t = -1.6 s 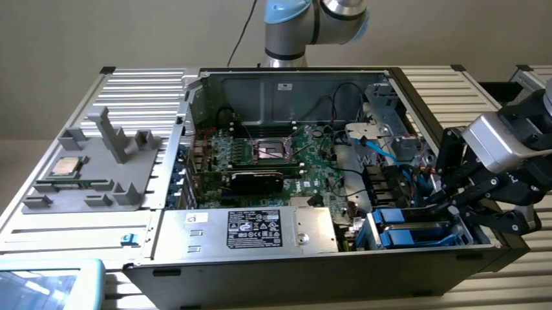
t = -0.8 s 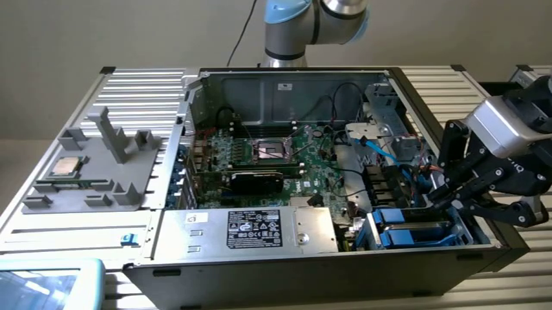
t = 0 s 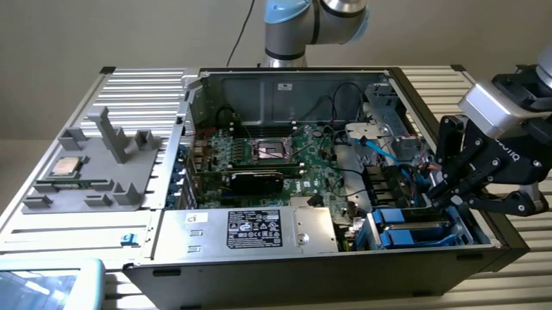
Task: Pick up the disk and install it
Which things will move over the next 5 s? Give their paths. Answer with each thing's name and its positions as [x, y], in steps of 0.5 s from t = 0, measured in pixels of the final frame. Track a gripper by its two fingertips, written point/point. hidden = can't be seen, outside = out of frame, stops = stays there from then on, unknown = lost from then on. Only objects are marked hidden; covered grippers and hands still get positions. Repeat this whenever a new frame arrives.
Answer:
gripper: [438, 197]/[441, 201] [437, 196]/[440, 201] [437, 198]/[441, 202] [436, 198]/[439, 202] [433, 196]/[436, 200] [432, 196]/[436, 200] [432, 196]/[436, 200] [431, 194]/[434, 198] [430, 194]/[433, 198] stops

